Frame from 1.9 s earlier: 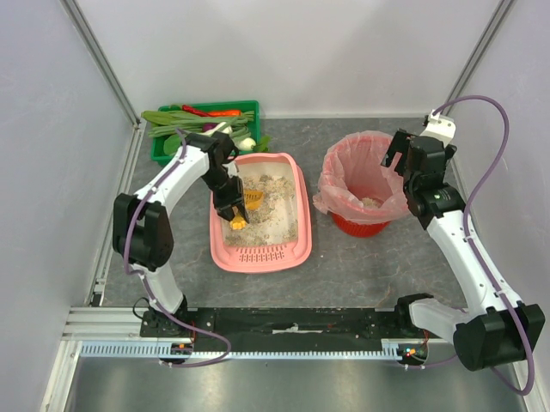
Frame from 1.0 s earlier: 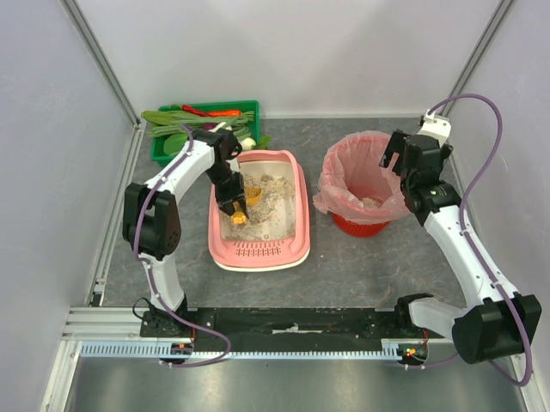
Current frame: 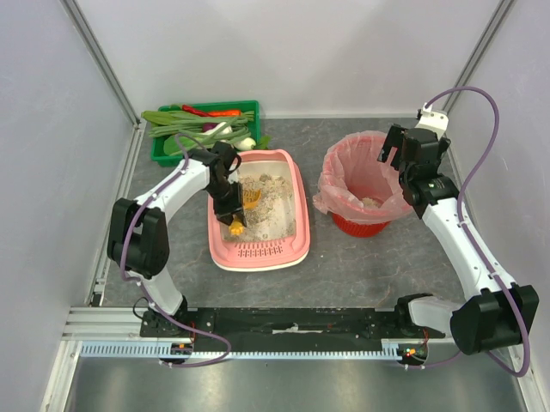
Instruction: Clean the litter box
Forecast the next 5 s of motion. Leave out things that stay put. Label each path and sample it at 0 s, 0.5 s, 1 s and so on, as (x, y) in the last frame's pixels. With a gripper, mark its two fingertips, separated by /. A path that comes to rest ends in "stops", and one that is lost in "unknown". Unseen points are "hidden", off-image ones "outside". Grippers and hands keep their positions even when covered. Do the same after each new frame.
robot's left gripper: (237, 227)/(245, 225) (236, 223)/(244, 221) (238, 217)/(245, 215) (236, 222)/(244, 221) (236, 220)/(243, 218) (233, 228)/(240, 227) (237, 238)/(244, 239) (242, 241)/(249, 242) stops

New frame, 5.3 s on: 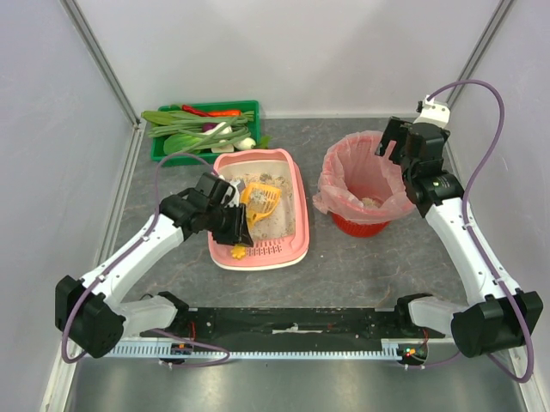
yellow litter scoop: (256, 208) (254, 210) (257, 208) (272, 181) (289, 148) (331, 138) (340, 149) (351, 144) (355, 144) (363, 143) (362, 140)
robot's left gripper: (244, 243)/(251, 243) (241, 247)/(249, 247) (240, 243)/(248, 243) (248, 222)/(256, 224) (269, 189)/(277, 191) (301, 175)/(309, 179) (307, 180)/(315, 185) (310, 170)/(315, 177) (311, 164)/(313, 172) (323, 145)/(323, 152) (322, 144)/(323, 151)
robot's right gripper: (386, 139)/(418, 147) (383, 140)/(415, 148) (382, 139)/(414, 147) (384, 136)/(417, 144) (393, 133)/(427, 143) (402, 142)/(436, 153) (410, 143)/(445, 156) (420, 146)/(457, 158) (424, 153)/(461, 166) stops

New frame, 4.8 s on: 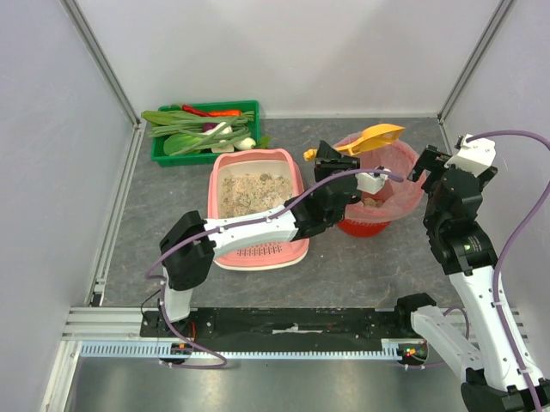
yellow litter scoop: (366, 141) (355, 137) (319, 166) (283, 194) (257, 211) (257, 206) (249, 211) (247, 210) (246, 208) (244, 208) (241, 218)
robot's left gripper: (324, 143)/(324, 150) (309, 154)/(313, 162) (245, 205)/(253, 210) (243, 241)/(252, 243) (243, 240)/(251, 239) (248, 231)/(256, 228) (243, 235)/(250, 230) (241, 233)/(249, 229) (239, 232)/(246, 228) (236, 226)/(244, 223) (233, 238)/(241, 236)
robot's right gripper: (426, 157)/(463, 170) (420, 157)/(457, 169) (408, 150)/(444, 160) (397, 141)/(431, 149) (395, 139)/(430, 147) (399, 140)/(433, 150) (400, 143)/(434, 153) stops

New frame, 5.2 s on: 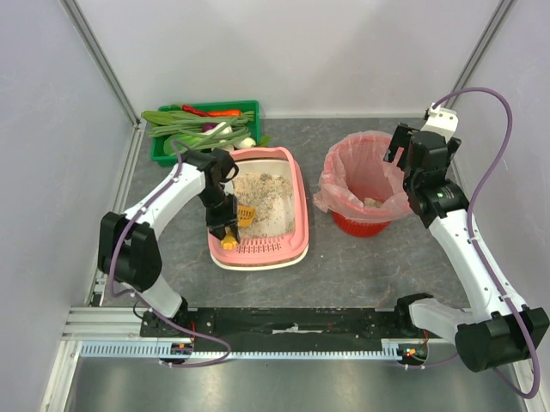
yellow litter scoop: (240, 222) (241, 226) (241, 215) (245, 200) (246, 198) (246, 199) (246, 201) (246, 203) (246, 204) (249, 200) (253, 200)
robot's left gripper: (230, 244)/(238, 242) (229, 250)/(237, 249) (228, 243)/(236, 242) (234, 230)/(242, 229) (235, 228)/(243, 226) (234, 228)/(243, 227) (234, 230)/(242, 229) (233, 233)/(242, 232) (233, 233)/(241, 232) (235, 227)/(243, 226) (243, 222)/(251, 221)
robot's right gripper: (398, 145)/(431, 154) (388, 145)/(421, 151) (325, 142)/(357, 136) (280, 159)/(302, 152) (287, 170)/(303, 165) (290, 179)/(300, 175) (292, 183)/(298, 180) (293, 186)/(299, 184) (289, 192)/(305, 185) (286, 170)/(314, 161) (298, 140)/(329, 133)

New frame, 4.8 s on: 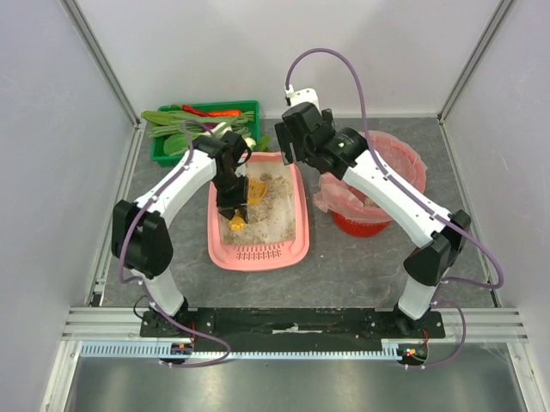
yellow litter scoop: (250, 198) (256, 203) (253, 217) (252, 230) (254, 230) (253, 221) (250, 218) (246, 216) (245, 212) (252, 201) (258, 194)
robot's left gripper: (238, 223)/(247, 222) (247, 224)/(255, 222) (247, 241)/(255, 237) (247, 249)/(254, 244) (248, 249)/(256, 244) (246, 241)/(254, 238) (241, 227)/(249, 225) (231, 233)/(239, 232) (233, 232)/(241, 232) (235, 234)/(243, 234) (238, 230)/(246, 232)
robot's right gripper: (292, 150)/(322, 142) (309, 140)/(341, 132) (342, 131)/(376, 129) (343, 131)/(376, 129) (346, 131)/(379, 129) (344, 133)/(376, 131) (341, 129)/(373, 127) (333, 125)/(364, 122) (331, 125)/(362, 122) (334, 123)/(365, 119) (335, 122)/(367, 118)

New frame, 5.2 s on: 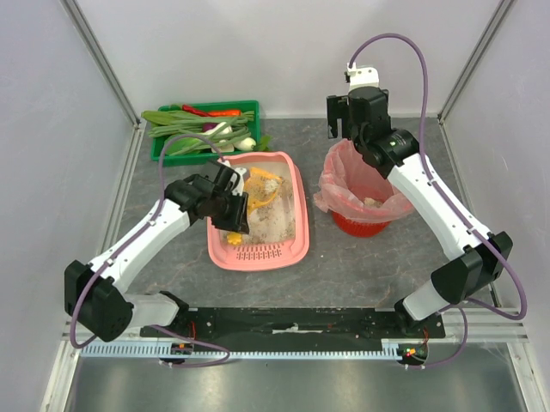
yellow litter scoop: (259, 195) (254, 193) (254, 196) (254, 192) (258, 171) (296, 142) (320, 138) (343, 136) (357, 139) (362, 145) (367, 151)
robot's left gripper: (240, 230)/(248, 231) (238, 229)/(246, 230) (238, 231)/(246, 232) (238, 227)/(245, 228) (241, 210)/(249, 212) (275, 179)/(283, 181) (311, 177)/(319, 181) (309, 170)/(316, 177) (324, 165)/(328, 173) (323, 165)/(324, 173) (329, 157)/(330, 165)
robot's right gripper: (336, 121)/(369, 117) (335, 120)/(367, 117) (334, 120)/(367, 117) (334, 120)/(367, 116) (340, 114)/(374, 112) (378, 115)/(414, 120) (409, 122)/(448, 133) (418, 128)/(457, 140) (423, 133)/(462, 146) (433, 139)/(473, 153) (435, 140)/(476, 155)

